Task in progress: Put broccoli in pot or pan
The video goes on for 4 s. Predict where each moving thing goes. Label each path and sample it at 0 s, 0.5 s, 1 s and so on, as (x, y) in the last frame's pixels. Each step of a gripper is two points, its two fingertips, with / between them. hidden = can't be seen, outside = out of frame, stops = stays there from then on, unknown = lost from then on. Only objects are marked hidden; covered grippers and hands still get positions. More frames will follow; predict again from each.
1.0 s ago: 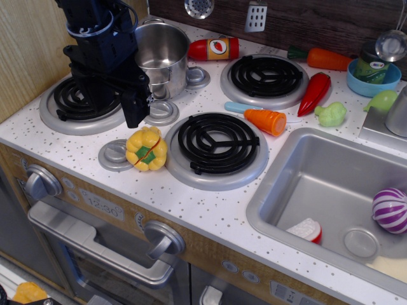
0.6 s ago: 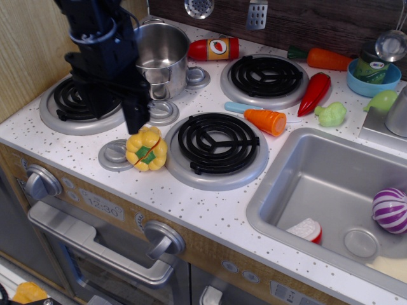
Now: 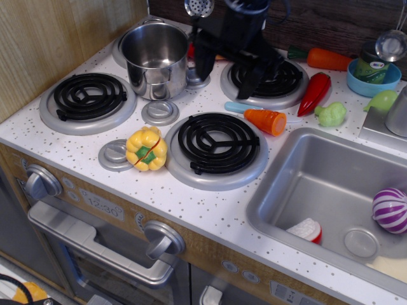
green toy broccoli: (331, 114) (331, 114) (331, 114) (331, 114) (331, 114) (325, 114) (321, 113) (281, 85) (192, 51)
black robot gripper: (202, 79)/(244, 97) (261, 74)/(303, 91) (305, 90)/(348, 103) (313, 105)/(354, 116) (315, 116)/(356, 125) (306, 117)/(344, 123) (305, 118)/(337, 123) (269, 87)/(299, 94) (178, 51)/(206, 65)

